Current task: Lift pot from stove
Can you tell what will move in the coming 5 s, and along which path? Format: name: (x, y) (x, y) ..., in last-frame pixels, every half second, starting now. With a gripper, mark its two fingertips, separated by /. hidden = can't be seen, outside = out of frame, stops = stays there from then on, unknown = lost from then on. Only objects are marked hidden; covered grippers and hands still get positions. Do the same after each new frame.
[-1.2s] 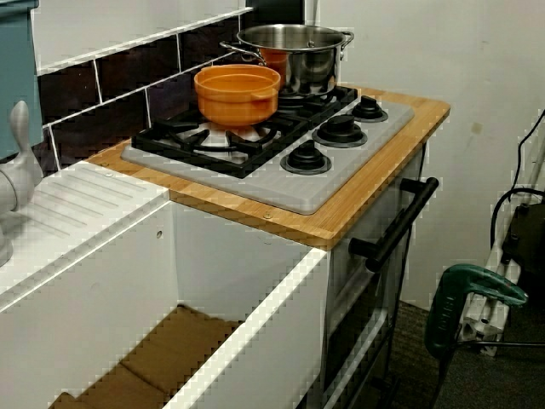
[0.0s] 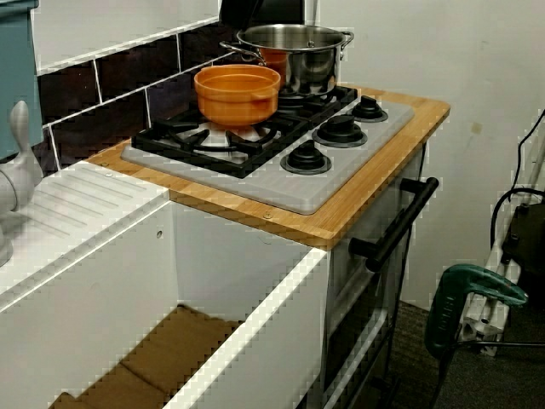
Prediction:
orange pot: (238, 95) (237, 95) (239, 96) (244, 99) (248, 101) (249, 84) (247, 54) (244, 28) (242, 13) hidden hidden
black robot gripper: (232, 28)/(278, 10) (208, 85)/(253, 59) (200, 118)/(240, 91) (215, 118)/(243, 97) (230, 117)/(246, 103) (234, 96)/(246, 86) (231, 62)/(243, 53) (226, 34)/(239, 25) (224, 18)/(237, 9) outside outside

